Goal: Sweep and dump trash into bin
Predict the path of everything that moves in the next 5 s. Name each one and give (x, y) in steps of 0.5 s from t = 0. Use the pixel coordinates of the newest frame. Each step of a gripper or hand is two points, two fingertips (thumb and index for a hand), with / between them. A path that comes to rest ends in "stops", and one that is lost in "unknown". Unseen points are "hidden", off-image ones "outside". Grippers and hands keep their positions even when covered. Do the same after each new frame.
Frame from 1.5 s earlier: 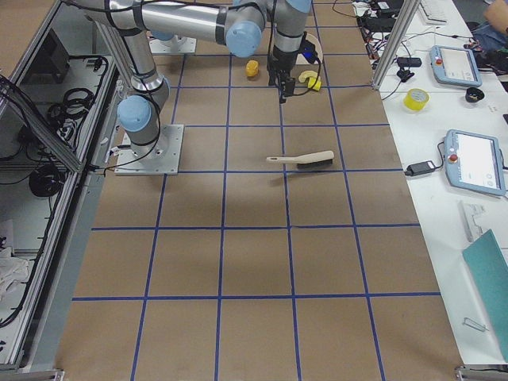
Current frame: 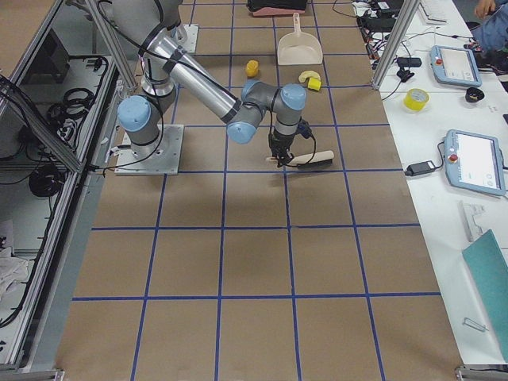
beige hand brush with black bristles: (306, 160) (309, 139) (313, 117) (308, 99) (304, 81) (298, 63) (297, 52) (296, 52) (277, 62) (259, 71) (244, 77)
beige dustpan: (299, 48) (299, 48) (299, 48) (300, 48) (301, 49) (300, 49) (299, 47) (295, 47) (283, 46) (271, 45) (260, 45)
yellow sponge block: (314, 84) (314, 84) (314, 84) hidden hidden hidden hidden (292, 53) (280, 51) (268, 50) (258, 49)
pale yellow curved piece: (308, 75) (308, 75) (308, 75) hidden hidden hidden hidden (282, 50) (271, 48) (260, 46) (251, 44)
person's hand: (479, 13)/(476, 16) (466, 9)/(462, 11) (453, 6)/(448, 7) stops
robot's left gripper: outside outside (297, 0)/(286, 8) (304, 13)/(289, 16) (305, 21)/(289, 21) (301, 23)/(289, 22) (297, 24)/(291, 24) (295, 23)/(290, 23) (282, 20)/(276, 19) (265, 21)/(260, 20) (262, 21)/(257, 20)
robot's right gripper: (275, 160)/(279, 166) (282, 150)/(284, 155) (285, 112)/(287, 116) (287, 92)/(288, 95) (283, 79)/(285, 82) (272, 58)/(273, 61) (268, 41)/(269, 45) (273, 42)/(273, 46) (251, 51)/(251, 55) (224, 63)/(223, 66) (218, 63)/(216, 66)

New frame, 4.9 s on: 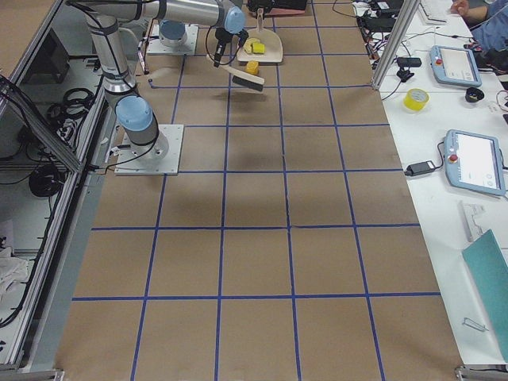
beige hand brush with black bristles: (243, 79) (251, 67) (257, 58) (264, 52) (275, 56) (287, 83) (300, 116) (313, 149) (315, 161) (311, 162) (310, 163)
orange-yellow lumpy piece: (252, 68) (257, 60) (265, 53) (272, 46) (275, 44) hidden hidden hidden hidden hidden hidden
robot's left gripper: (263, 20)/(257, 20) (262, 22)/(256, 21) (262, 22)/(257, 21) (263, 22)/(257, 21) (264, 21)/(258, 21) (266, 6)/(260, 6) outside outside outside outside outside
robot's right gripper: (217, 64)/(216, 67) (225, 59)/(224, 62) (234, 43)/(234, 46) (236, 43)/(236, 47) (248, 48)/(248, 52) (273, 74)/(272, 78) (287, 125)/(288, 130) (290, 151)/(291, 156) (285, 154)/(286, 159) (289, 153)/(290, 162) (294, 147)/(297, 163)

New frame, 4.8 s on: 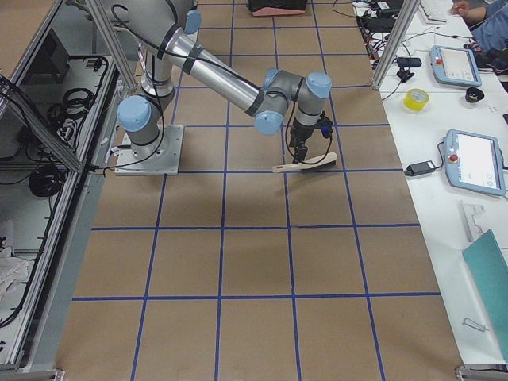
robot's left gripper: outside outside outside outside outside outside outside (300, 5)/(294, 6) (298, 18)/(292, 18) (300, 22)/(294, 21) (303, 21)/(291, 21)
robot's right gripper: (291, 148)/(294, 164) (298, 145)/(301, 161) (302, 131)/(306, 147) (299, 101)/(306, 115) (287, 74)/(292, 88) (279, 56)/(282, 70) (277, 52)/(280, 67) stops

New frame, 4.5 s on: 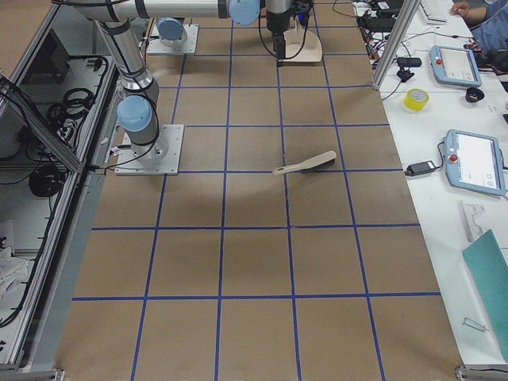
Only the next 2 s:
robot's left gripper: (300, 22)/(294, 21) (303, 21)/(291, 21) (305, 10)/(289, 12) outside/(281, 4) outside

